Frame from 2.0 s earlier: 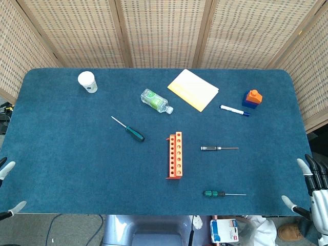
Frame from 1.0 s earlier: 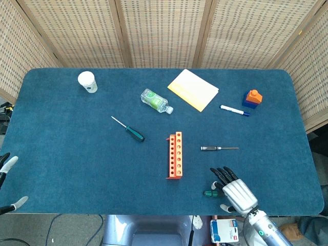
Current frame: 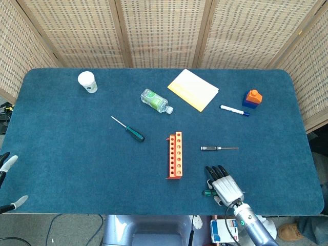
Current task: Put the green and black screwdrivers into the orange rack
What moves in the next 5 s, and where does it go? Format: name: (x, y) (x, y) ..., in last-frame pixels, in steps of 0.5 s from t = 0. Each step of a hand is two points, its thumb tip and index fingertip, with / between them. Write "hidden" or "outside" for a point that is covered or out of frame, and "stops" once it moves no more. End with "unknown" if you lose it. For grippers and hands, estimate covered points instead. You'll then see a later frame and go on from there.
small green-handled screwdriver: (222, 193) (216, 190) (206, 172) (199, 151) (186, 158) (180, 162) (182, 161) (182, 163) (181, 167) (180, 171) (180, 174)
right hand: (215, 197)/(210, 188) (210, 194)/(207, 187) (206, 175)/(204, 167) (199, 154)/(198, 143) (185, 160)/(183, 151) (179, 165)/(178, 156) (181, 163)/(180, 155) (181, 165)/(179, 156) (181, 170)/(179, 162) (180, 174)/(178, 166) (180, 176)/(177, 168)

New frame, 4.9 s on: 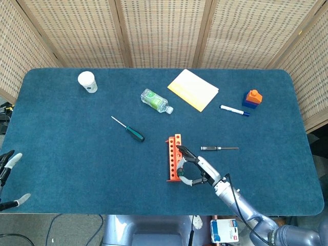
right hand: (180, 176)/(178, 169) (180, 176)/(173, 165) (182, 175)/(174, 152) (207, 154)/(201, 130) (222, 151)/(217, 135) (213, 153)/(209, 140) (209, 152)/(205, 142) (207, 153)/(203, 144) (208, 153)/(205, 145) (209, 152)/(207, 146) (204, 151)/(203, 145)

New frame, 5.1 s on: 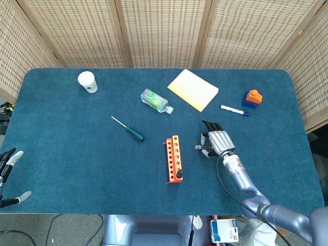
black and silver screwdriver: (211, 147) (201, 135) (186, 137) (176, 145) (174, 145) (175, 145) (176, 147) (176, 151) (176, 152) (176, 155) (176, 156)
right hand: (203, 150)/(202, 144) (197, 137)/(198, 131) (183, 140)/(184, 133) (174, 148)/(175, 139) (172, 147)/(172, 138) (173, 147)/(174, 139) (175, 149)/(176, 141) (175, 153)/(176, 145) (174, 154)/(175, 146) (175, 157)/(176, 149) (175, 160)/(174, 148)

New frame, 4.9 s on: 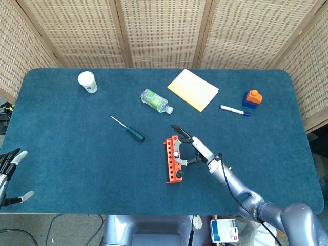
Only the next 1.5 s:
right hand: (175, 159)/(176, 151) (174, 162)/(168, 136) (179, 159)/(173, 131) (201, 159)/(194, 129)

